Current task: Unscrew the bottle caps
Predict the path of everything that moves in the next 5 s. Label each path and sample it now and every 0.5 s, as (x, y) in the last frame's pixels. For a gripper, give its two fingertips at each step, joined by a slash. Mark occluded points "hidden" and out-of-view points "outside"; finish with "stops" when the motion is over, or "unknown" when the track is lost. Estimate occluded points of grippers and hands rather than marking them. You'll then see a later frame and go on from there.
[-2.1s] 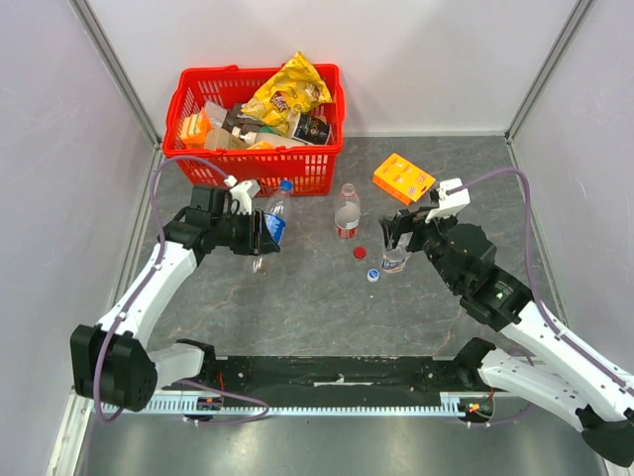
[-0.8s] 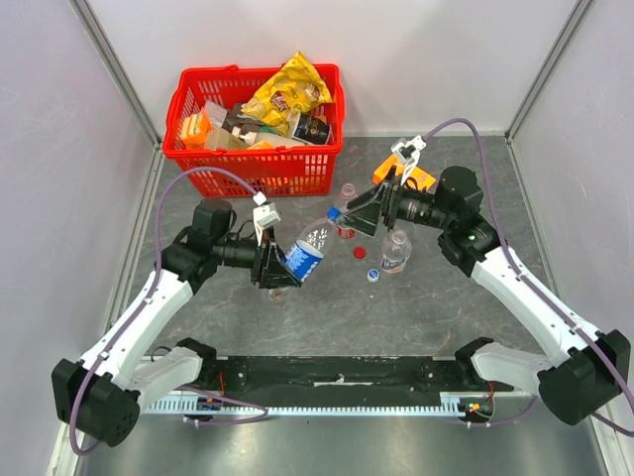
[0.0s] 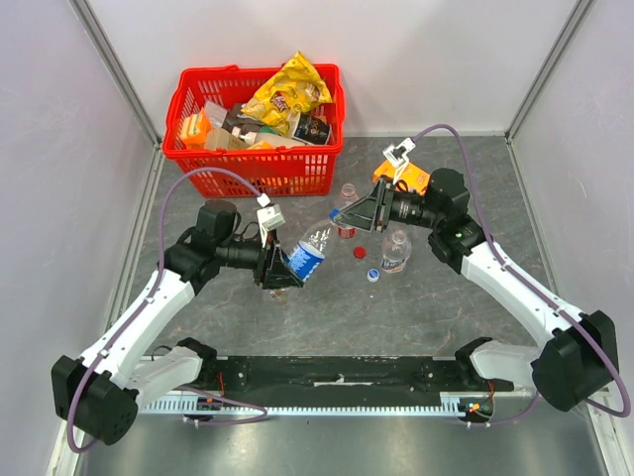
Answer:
clear bottle with blue Pepsi label: (305, 256) (306, 256) (306, 256) (308, 260) (312, 270) (318, 285) (319, 283) (318, 273) (312, 262) (297, 249) (295, 250)
solid blue bottle cap: (335, 215) (336, 216) (336, 217) (337, 221) (346, 231) (358, 254) (359, 253) (357, 244) (350, 232) (328, 215) (324, 215)
robot's left gripper: (300, 273)/(303, 283) (300, 273)/(304, 283) (300, 273)/(304, 283) (301, 276)/(304, 286) (307, 285)/(304, 296) (313, 299)/(305, 310) (316, 307)/(307, 318) (318, 295)/(316, 306) (301, 274)/(305, 288) (282, 261)/(291, 273) (281, 262)/(290, 274)
robot's right gripper: (335, 218)/(339, 214) (333, 217)/(337, 214) (334, 217)/(337, 216) (335, 220)/(337, 218) (344, 230)/(344, 223) (357, 257)/(354, 244) (361, 271)/(357, 256) (367, 259)/(368, 213) (349, 215)/(367, 196) (338, 213)/(355, 204) (325, 215)/(334, 215)

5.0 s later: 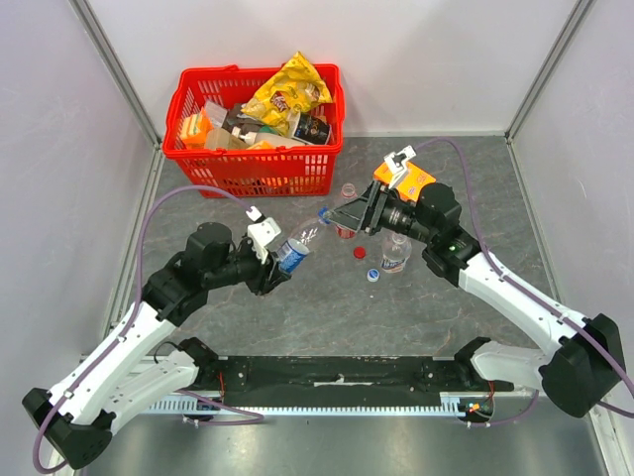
clear bottle with blue Pepsi label: (295, 250) (298, 252) (298, 253) (302, 262) (311, 278) (315, 294) (317, 299) (320, 296) (317, 277) (306, 259) (297, 251)
solid blue bottle cap: (324, 215) (328, 219) (329, 220) (332, 228) (340, 242) (355, 262) (360, 268) (363, 264) (355, 246) (338, 225) (326, 214)
robot's left gripper: (282, 262)/(290, 274) (285, 265)/(293, 277) (286, 266)/(294, 278) (293, 274)/(299, 286) (305, 295)/(306, 308) (312, 309)/(305, 322) (313, 311)/(305, 323) (314, 311)/(308, 322) (309, 292)/(311, 303) (292, 270)/(300, 280) (282, 262)/(291, 272)
robot's right gripper: (325, 214)/(333, 214) (323, 215)/(328, 215) (324, 215)/(327, 215) (326, 222)/(329, 219) (336, 242)/(335, 233) (352, 267)/(349, 253) (357, 272)/(351, 250) (362, 267)/(357, 220) (341, 224)/(355, 199) (334, 217)/(354, 205) (322, 221)/(341, 220)

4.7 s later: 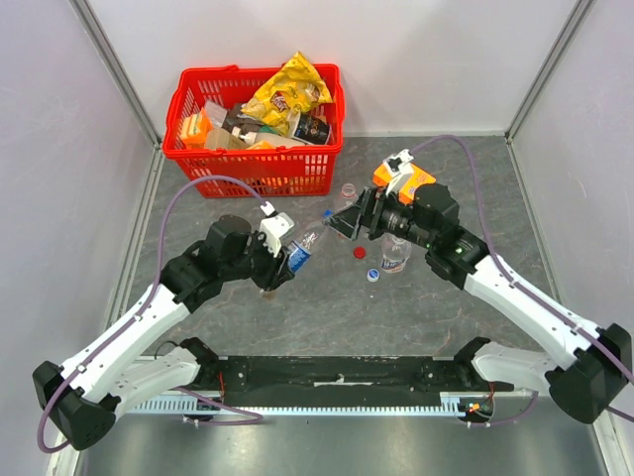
clear bottle with blue Pepsi label: (299, 252) (297, 252) (300, 256) (301, 259) (302, 259) (304, 264) (309, 275) (317, 289) (323, 307) (323, 309) (316, 295)
solid blue bottle cap: (329, 216) (327, 217) (331, 223) (333, 225) (334, 226) (334, 229) (340, 239) (349, 252) (362, 273) (362, 277) (352, 261)
robot's left gripper: (285, 265)/(294, 274) (284, 264)/(293, 274) (286, 268)/(295, 278) (287, 269)/(296, 280) (287, 269)/(296, 280) (291, 275)/(299, 286) (301, 287)/(306, 299) (311, 304)/(311, 317) (318, 321)/(313, 334) (318, 324)/(313, 336) (318, 319)/(315, 330)
robot's right gripper: (326, 219)/(346, 214) (321, 219)/(337, 219) (327, 220)/(334, 221) (328, 218)/(334, 220) (331, 219)/(334, 220) (331, 224)/(334, 223) (335, 233)/(336, 228) (344, 250)/(343, 242) (359, 275)/(355, 263) (361, 287)/(349, 250) (358, 267)/(349, 224)

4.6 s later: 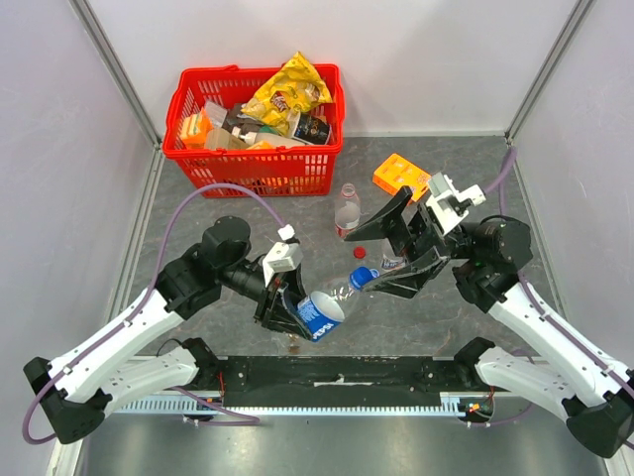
clear bottle with blue Pepsi label: (323, 309) (314, 289) (305, 269) (298, 261) (295, 261) (297, 263) (297, 264) (300, 265) (306, 274) (312, 286) (316, 298)
solid blue bottle cap: (362, 278) (348, 255) (334, 233) (326, 223) (323, 224) (324, 226) (324, 227) (326, 228) (331, 235) (340, 247) (349, 259)
robot's left gripper: (318, 323)/(313, 335) (316, 310)/(316, 321) (296, 279)/(302, 289) (283, 273)/(291, 281) (282, 272)/(290, 281) (283, 274)/(291, 283) (283, 274)/(291, 283) (288, 278)/(295, 287) (300, 287)/(305, 298) (308, 303)/(309, 315) (312, 315)/(310, 327)
robot's right gripper: (361, 281)/(346, 237) (346, 247)/(346, 211) (331, 227)/(345, 208) (327, 225)/(344, 216) (324, 229)/(337, 230) (321, 225)/(329, 227) (322, 226)/(326, 227) (323, 228)/(327, 226) (328, 232)/(330, 227) (339, 251)/(337, 241) (351, 267)/(347, 255)

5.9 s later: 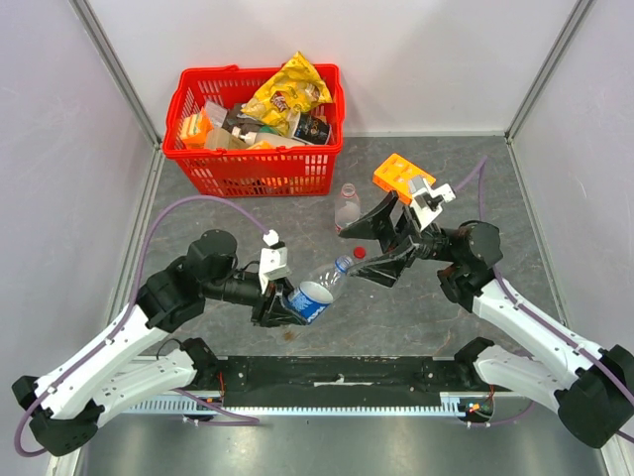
clear bottle with blue Pepsi label: (313, 296) (312, 291) (312, 289) (313, 288) (315, 288) (322, 284) (336, 275) (347, 273) (354, 271) stops
solid blue bottle cap: hidden (340, 240) hidden hidden hidden hidden hidden (337, 274) stops
robot's left gripper: (307, 308)/(307, 320) (304, 302)/(306, 314) (306, 300)/(308, 312) (307, 300)/(308, 313) (303, 288)/(308, 321) (291, 273)/(303, 306) stops
robot's right gripper: (346, 267)/(339, 232) (339, 258)/(340, 228) (337, 255)/(334, 232) (331, 252)/(330, 247) (328, 256)/(327, 249) (328, 245)/(330, 239) (335, 242)/(339, 236) (340, 242)/(346, 236) (348, 245)/(354, 239) (342, 251)/(359, 235) (337, 252)/(363, 227)

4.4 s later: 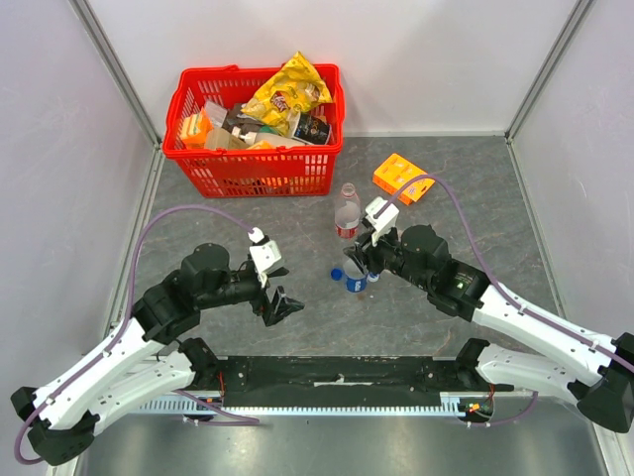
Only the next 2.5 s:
robot's left gripper: (289, 272)/(304, 304) (289, 272)/(303, 304) (286, 273)/(301, 305) (285, 273)/(301, 304) (286, 273)/(302, 304) (291, 264)/(315, 285)
robot's right gripper: (345, 249)/(357, 237) (338, 255)/(363, 229) (326, 217)/(358, 196) (335, 189)/(367, 177) (342, 188)/(374, 176) (373, 199)/(407, 191)

